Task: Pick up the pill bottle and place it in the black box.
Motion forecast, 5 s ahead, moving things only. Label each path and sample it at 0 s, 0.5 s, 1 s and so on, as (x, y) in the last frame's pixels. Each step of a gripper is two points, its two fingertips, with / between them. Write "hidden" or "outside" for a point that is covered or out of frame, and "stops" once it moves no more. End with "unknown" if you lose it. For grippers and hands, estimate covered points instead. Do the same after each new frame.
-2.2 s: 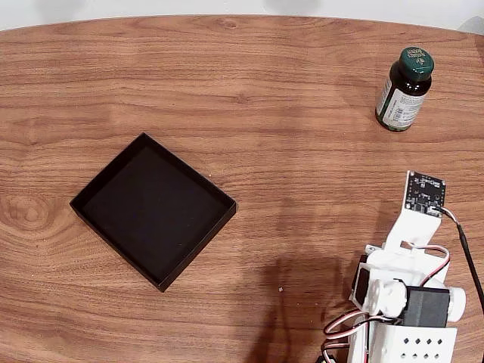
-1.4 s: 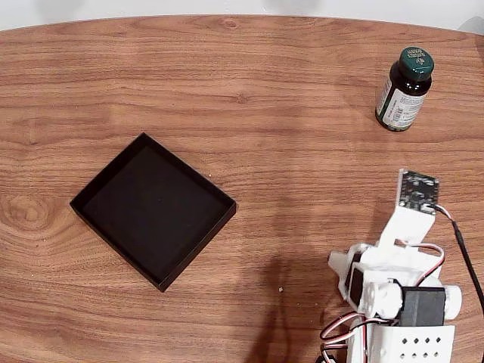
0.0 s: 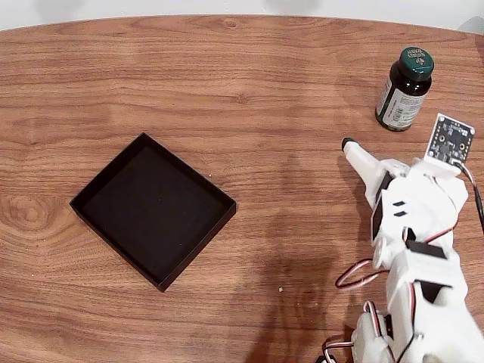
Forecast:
pill bottle with green cap: (404, 90) (404, 90) (404, 90) (404, 90) (401, 85) (395, 77) (375, 73) (352, 71) (283, 110) (226, 152) (194, 170)
gripper: outside/(420, 23) outside outside (478, 10)/outside (470, 8)/outside (458, 3)/outside outside outside (369, 30)/(303, 32) (330, 86)/(260, 104) (282, 112)/(221, 138)

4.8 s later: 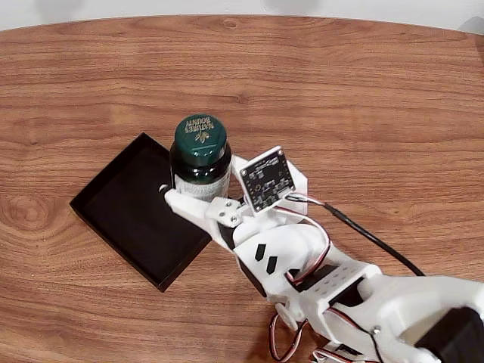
pill bottle with green cap: (201, 166) (185, 175) (178, 174) (173, 180) stops
gripper: (297, 97)/(232, 121) (271, 119)/(213, 144) (256, 120)/(202, 144) (241, 125)/(189, 150) (234, 120)/(170, 152) (234, 95)/(144, 140) (267, 52)/(167, 91) (383, 21)/(269, 29) (424, 41)/(325, 37) (453, 39)/(432, 37) (447, 74)/(447, 74)

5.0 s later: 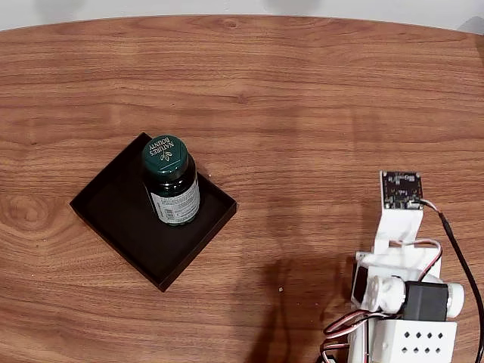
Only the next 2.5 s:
gripper: (447, 74)/(447, 74) (438, 78)/(438, 78) (440, 74)/(440, 74) stops

